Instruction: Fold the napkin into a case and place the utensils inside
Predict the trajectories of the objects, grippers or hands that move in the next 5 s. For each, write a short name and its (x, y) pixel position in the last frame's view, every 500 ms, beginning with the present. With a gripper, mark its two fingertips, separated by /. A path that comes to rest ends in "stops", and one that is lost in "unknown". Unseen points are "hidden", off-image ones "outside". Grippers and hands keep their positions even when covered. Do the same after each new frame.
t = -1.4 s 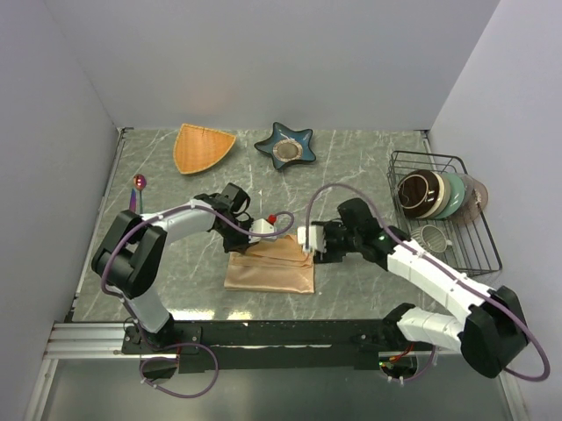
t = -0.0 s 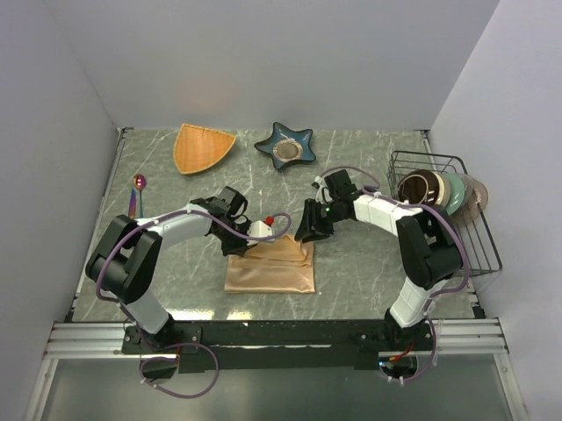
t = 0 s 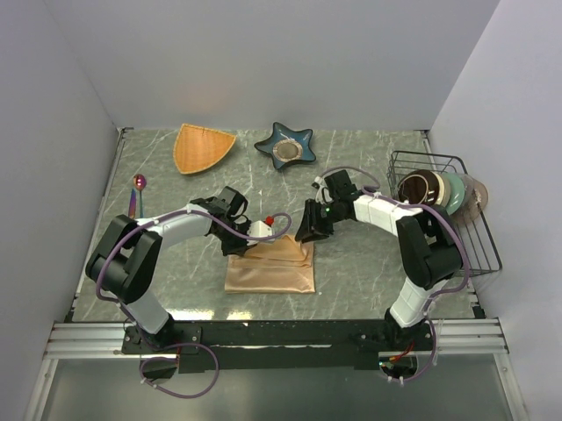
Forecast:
robot's left gripper: (243, 254)/(243, 255) (243, 254)/(243, 255) (243, 254)/(243, 256) (243, 240)/(245, 248) (259, 236)/(266, 245) (273, 239)/(283, 236) (279, 243)/(288, 233) (268, 244)/(276, 231) (249, 240)/(253, 236) (293, 238)/(293, 238) (296, 237)/(296, 237)
robot's right gripper: (296, 239)/(302, 240) (302, 245)/(302, 245) (307, 253)/(307, 253) stops

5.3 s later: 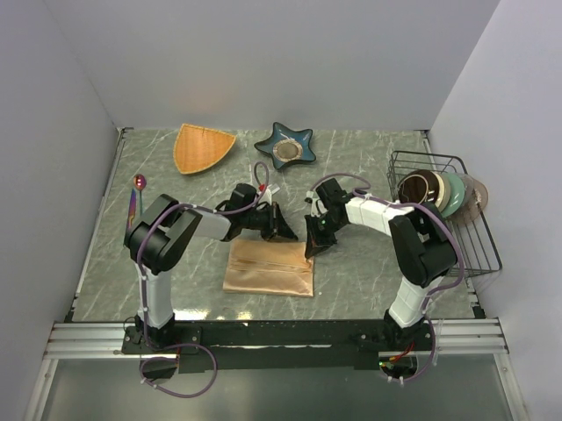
peach satin napkin: (269, 268) (269, 268) (269, 267) (269, 266) (268, 264) (269, 264) (271, 263) (273, 262) (273, 262) (272, 257) (271, 254)
robot's left gripper: (298, 239)/(298, 239) (297, 247)/(297, 247) (298, 247)/(298, 247) (297, 245)/(297, 245) (281, 218)/(286, 222) (264, 269)/(267, 281) (258, 273)/(261, 287) (268, 276)/(268, 293) (272, 282)/(272, 282) (276, 267)/(276, 267) (273, 256)/(273, 256)
robot's right gripper: (306, 256)/(306, 256) (305, 257)/(306, 257) (296, 241)/(298, 242) (298, 262)/(299, 262) stops

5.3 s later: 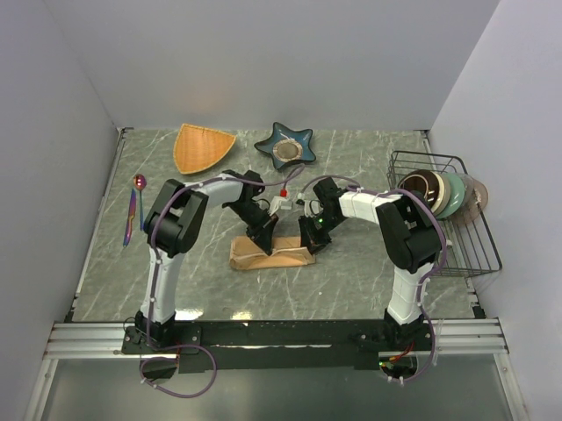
robot's left gripper: (271, 254)/(271, 254) (270, 255)/(270, 255) (270, 256)/(270, 256) (270, 257)/(270, 257) (270, 257)/(270, 257) (268, 253)/(270, 252) (234, 224)/(238, 224) (229, 226)/(234, 238) (242, 232)/(246, 248) (252, 237)/(255, 253) (251, 246)/(252, 250)
robot's right gripper: (301, 258)/(301, 258) (302, 254)/(304, 253) (294, 234)/(304, 226) (281, 252)/(286, 233) (284, 254)/(286, 245) (285, 249)/(285, 249) (286, 249)/(286, 249) (284, 244)/(284, 244) stops

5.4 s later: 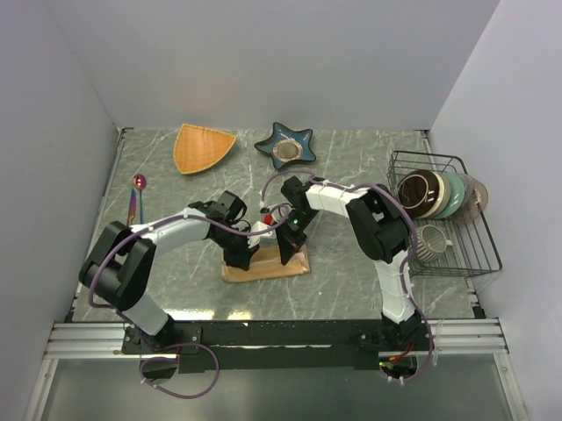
robot's left gripper: (248, 267)/(248, 268) (245, 268)/(245, 269) (249, 252)/(251, 265) (268, 244)/(271, 259) (273, 249)/(275, 256) (270, 253)/(273, 265) (272, 249)/(276, 262) (275, 244)/(282, 256) (280, 247)/(287, 259) (282, 252)/(287, 260) (286, 259)/(286, 259)
robot's right gripper: (283, 263)/(283, 263) (280, 260)/(280, 260) (282, 257)/(282, 257) (280, 257)/(280, 257) (281, 257)/(281, 257) (281, 257)/(281, 257) (280, 257)/(280, 257) (289, 263)/(289, 263) (290, 257)/(290, 257) (289, 255)/(289, 255) (290, 255)/(294, 252)

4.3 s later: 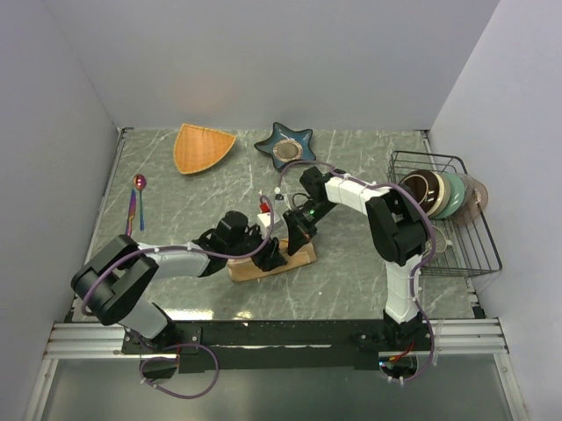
robot's left gripper: (280, 250)/(287, 262) (286, 257)/(286, 258) (284, 257)/(284, 257) (281, 253)/(286, 258) (291, 247)/(296, 252) (292, 257)/(292, 257) (290, 258)/(290, 258) (287, 260)/(287, 260) stops
robot's right gripper: (289, 254)/(289, 254) (289, 255)/(290, 254) (294, 257)/(301, 254) (298, 255)/(298, 255) (297, 255)/(297, 255) (296, 255)/(298, 254) (296, 239)/(296, 239) (288, 245)/(288, 245) stops

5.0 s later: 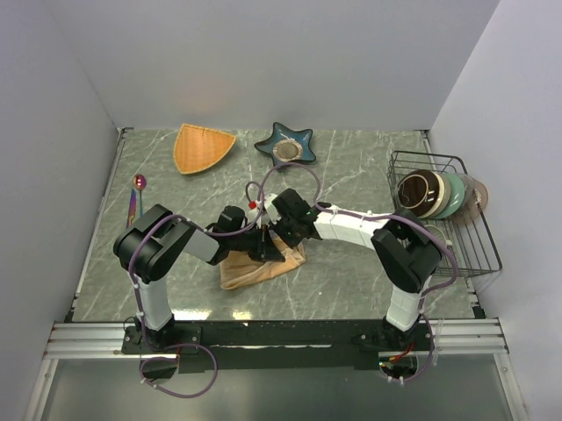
peach satin napkin: (261, 262) (261, 262) (261, 262) (259, 261) (261, 257) (263, 252) stops
robot's left gripper: (284, 259)/(284, 259) (284, 259)/(284, 259) (284, 258)/(284, 258) (284, 253)/(284, 253) (278, 253)/(278, 253) (287, 244)/(287, 244) (286, 242)/(286, 242) (282, 238)/(284, 237) (258, 233)/(263, 230) (242, 232)/(251, 236) (249, 247)/(258, 252)

